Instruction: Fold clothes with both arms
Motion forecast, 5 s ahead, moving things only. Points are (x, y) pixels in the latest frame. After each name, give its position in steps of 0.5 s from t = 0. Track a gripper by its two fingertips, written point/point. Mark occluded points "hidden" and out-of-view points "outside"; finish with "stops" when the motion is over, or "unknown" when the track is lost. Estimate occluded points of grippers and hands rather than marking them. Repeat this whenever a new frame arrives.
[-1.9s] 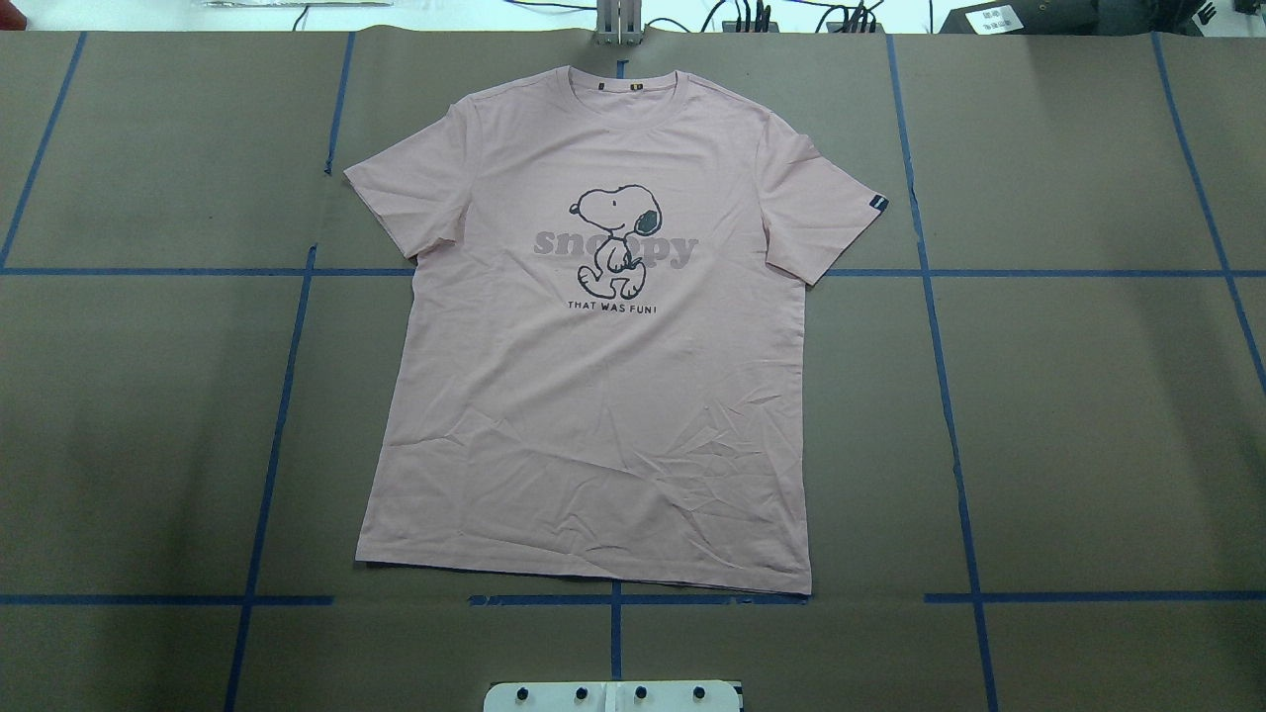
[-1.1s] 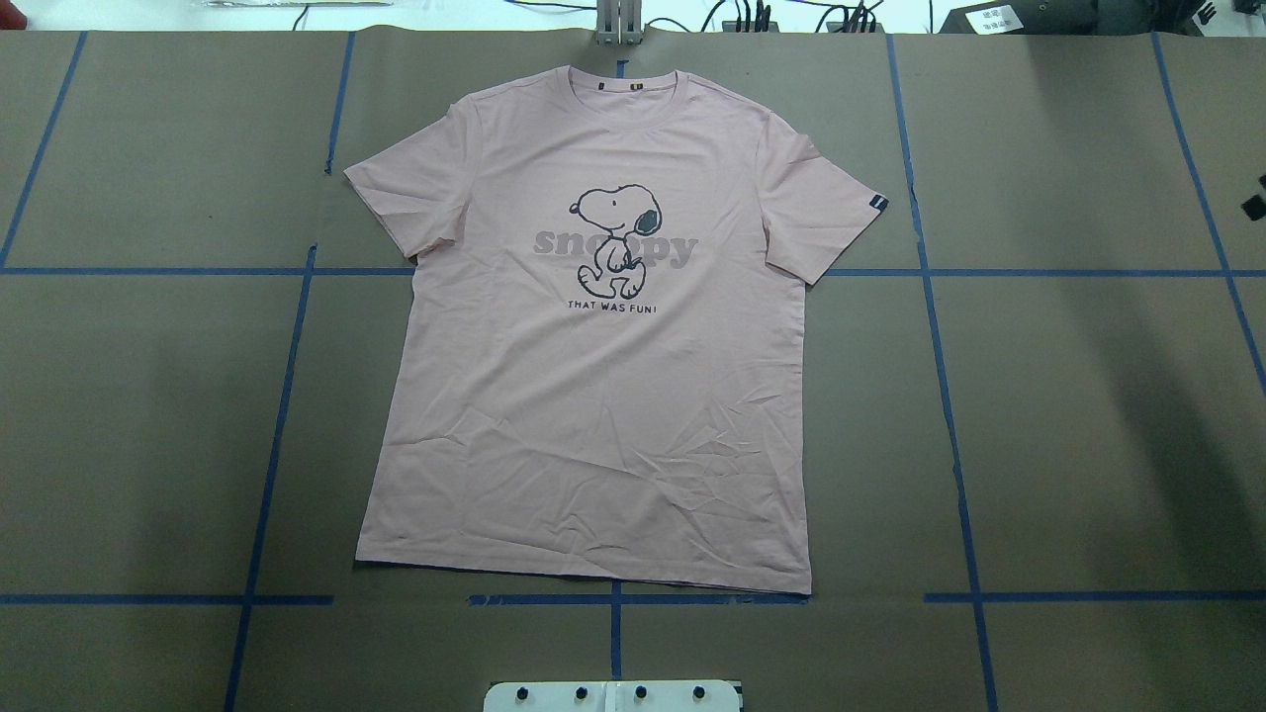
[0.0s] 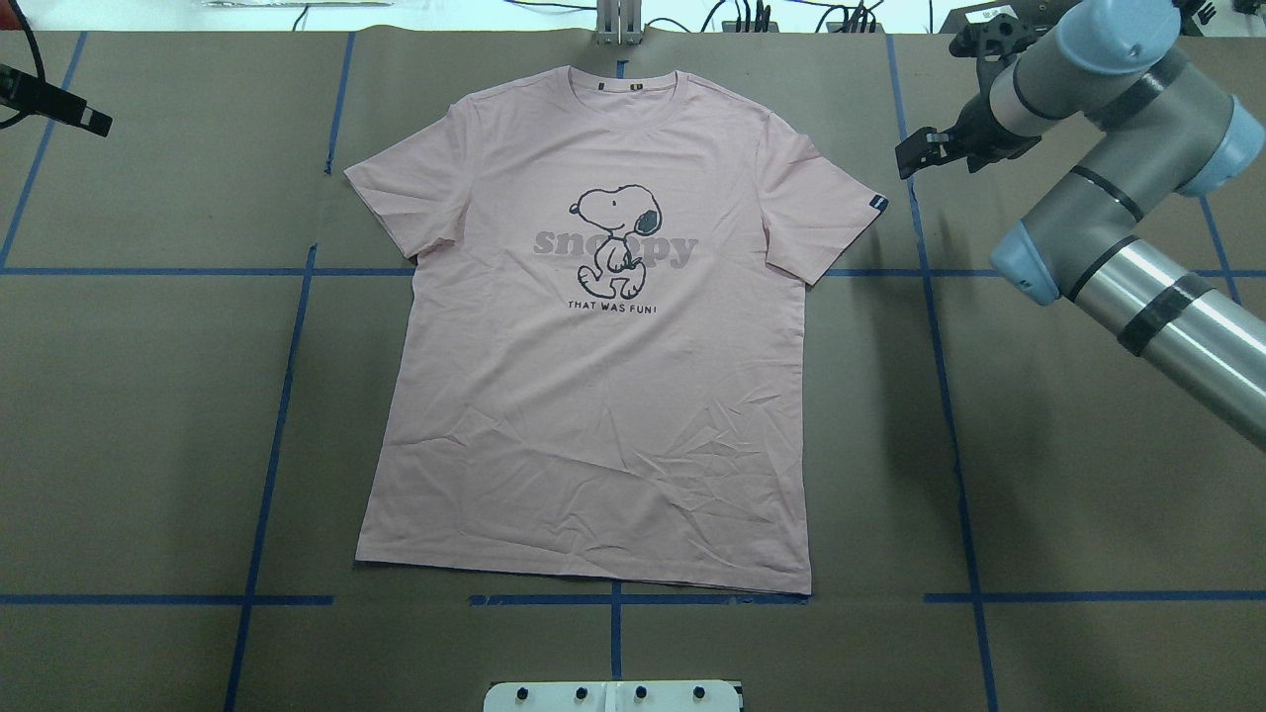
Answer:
robot's left gripper: (47, 108)/(107, 128) (53, 107)/(114, 123) (54, 104)/(115, 121) (50, 107)/(111, 125) (44, 104)/(105, 122) (42, 103)/(104, 121) (41, 103)/(103, 121) (41, 104)/(103, 121) (42, 103)/(104, 120) (98, 87)/(162, 97) (251, 135)/(318, 137)
robot's right gripper: (899, 175)/(962, 169) (848, 191)/(911, 184) (845, 194)/(907, 187) (850, 197)/(906, 190) (866, 195)/(878, 193) (859, 186)/(859, 186) (791, 172)/(791, 172) (685, 162)/(685, 162) (674, 155)/(675, 155) (655, 165)/(702, 166) (722, 190)/(796, 199)

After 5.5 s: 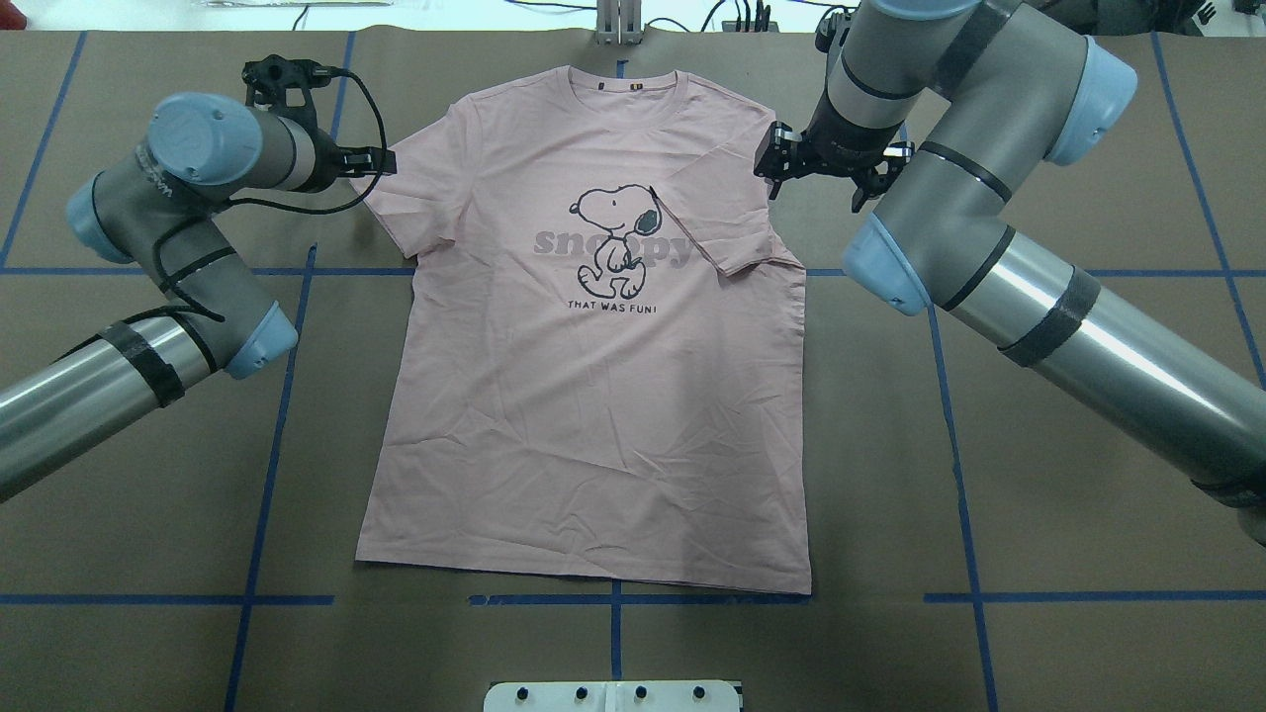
robot's left gripper: (323, 171)/(386, 169) (326, 178)/(384, 177) (337, 178)/(378, 178) (361, 174)/(367, 174) (382, 155)/(383, 155) (478, 124)/(478, 124) (528, 125)/(528, 125) (543, 136)/(546, 135) (531, 154)/(586, 141) (459, 210)/(528, 201) (357, 249)/(431, 251)
robot's right gripper: (774, 196)/(849, 207) (773, 195)/(848, 207) (772, 195)/(847, 207) (772, 194)/(847, 206) (772, 195)/(848, 206) (771, 196)/(846, 207) (771, 197)/(846, 209) (772, 202)/(847, 213) (770, 206)/(844, 217) (796, 288)/(873, 295) (769, 430)/(848, 442)

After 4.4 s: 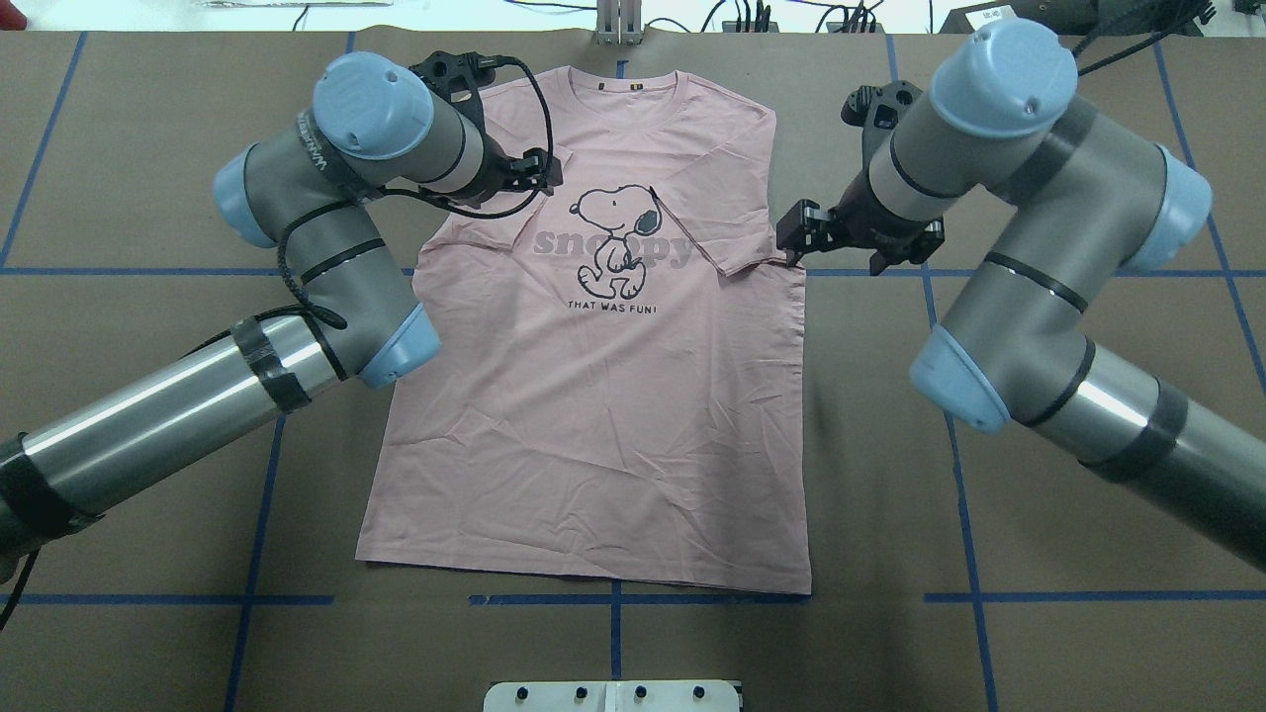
robot's left gripper: (479, 200)/(546, 189) (366, 245)/(440, 247) (347, 254)/(422, 256) (348, 254)/(422, 256) (350, 254)/(424, 256) (354, 255)/(429, 255) (355, 255)/(429, 255) (354, 255)/(429, 256) (353, 255)/(427, 256) (343, 289)/(417, 283) (327, 404)/(402, 387)
robot's right gripper: (791, 264)/(867, 272) (777, 399)/(856, 410) (757, 523)/(836, 533) (760, 557)/(838, 566) (759, 566)/(837, 574) (760, 569)/(838, 577) (768, 569)/(834, 576) (780, 572)/(820, 576) (791, 570)/(798, 571) (782, 566)/(783, 566) (776, 553)/(777, 553)

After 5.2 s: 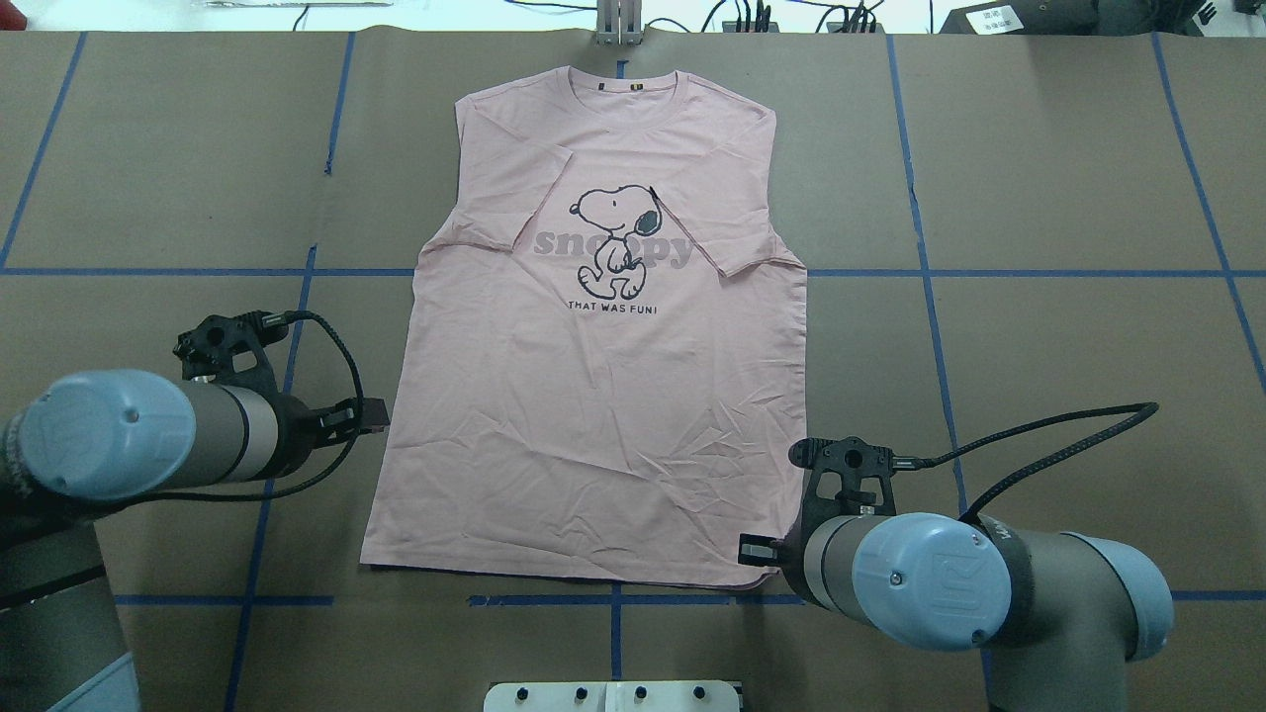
pink Snoopy T-shirt: (603, 340) (603, 340) (603, 340) (603, 340) (603, 340) (603, 340) (603, 340) (603, 342) (602, 343) (606, 373) (616, 435)
robot's left gripper: (304, 445)/(380, 421) (322, 491)/(395, 463) (335, 500)/(407, 473) (343, 531)/(416, 506) (343, 545)/(416, 522) (349, 553)/(415, 533) (362, 551)/(407, 537) (385, 543)/(391, 541) (385, 542)/(387, 542) (392, 558)/(394, 558) (406, 673)/(408, 673)
robot's right gripper: (776, 551)/(777, 551) (777, 547)/(778, 547) (777, 545)/(778, 546) (777, 545)/(778, 545) (776, 545)/(778, 545) (778, 543)/(779, 543) (779, 541)/(781, 541) (782, 539)/(783, 539) (783, 537)/(784, 537) (825, 562)/(827, 562) (868, 671)/(869, 671)

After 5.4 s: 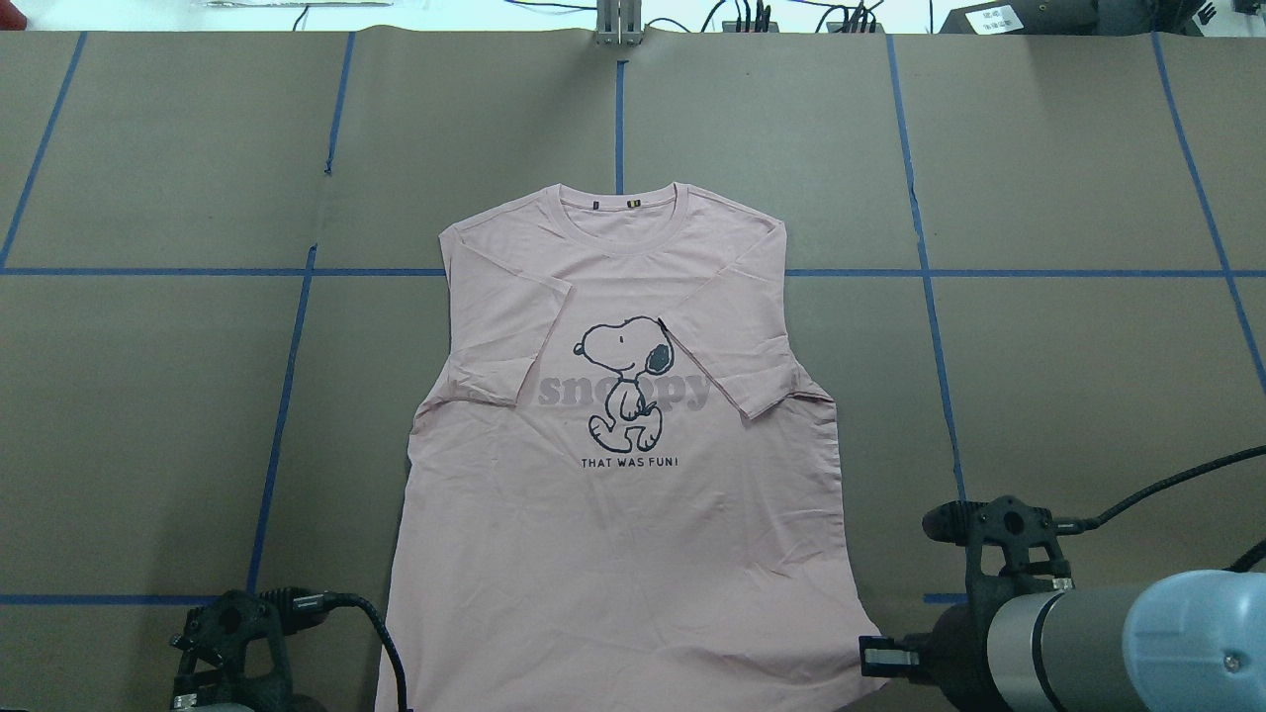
pink Snoopy T-shirt: (623, 479) (623, 419) (623, 363) (622, 344) (620, 326) (619, 309) stops
robot's left gripper: outside (406, 521)/(408, 521) (426, 344)/(427, 343) (399, 241)/(400, 241) (403, 231)/(404, 231) (411, 227)/(413, 227) (418, 222)/(422, 222) (387, 223)/(446, 218) (394, 229)/(464, 222) stops
robot's right gripper: (874, 648)/(876, 648) (826, 448)/(828, 448) (817, 289)/(818, 289) (783, 208)/(784, 209) (783, 159)/(784, 159) (777, 154)/(778, 154) (762, 177)/(763, 177) (763, 172)/(794, 176) (793, 219)/(860, 229) (777, 332)/(848, 339) (779, 363)/(849, 368)

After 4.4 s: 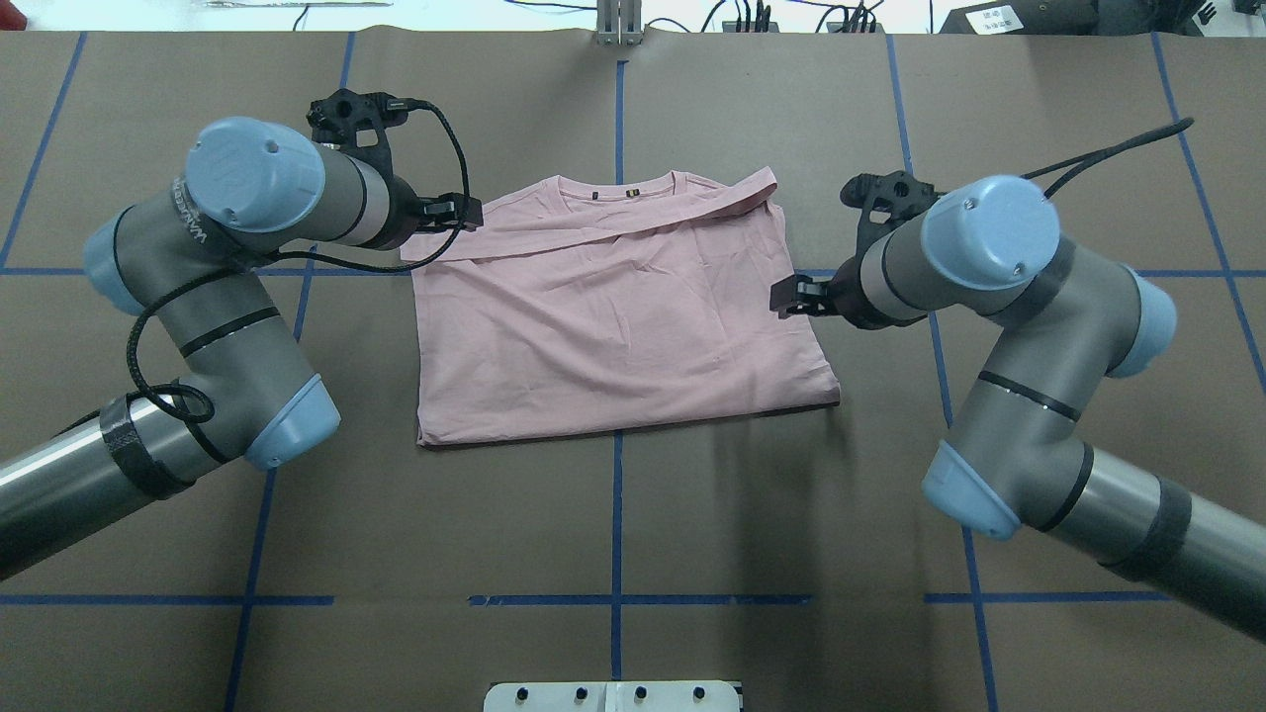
pink Snoopy T-shirt: (619, 311) (619, 311) (619, 311) (619, 311) (619, 311) (621, 315) (671, 363) (726, 433) (740, 479) stops
robot's left gripper: (400, 229)/(470, 222) (402, 229)/(473, 222) (403, 231)/(473, 222) (402, 232)/(472, 223) (399, 234)/(470, 226) (398, 234)/(469, 227) (399, 234)/(469, 226) (401, 234)/(472, 226) (411, 246)/(482, 239) (451, 366)/(524, 349) (470, 463)/(542, 436)
robot's right gripper: (782, 314)/(853, 322) (778, 360)/(848, 366) (783, 368)/(851, 372) (790, 370)/(845, 374) (811, 373)/(818, 373) (816, 376)/(817, 376) (864, 477)/(865, 477) (892, 633)/(893, 633) (837, 678)/(876, 675) (780, 546)/(860, 551) (787, 485)/(866, 496)

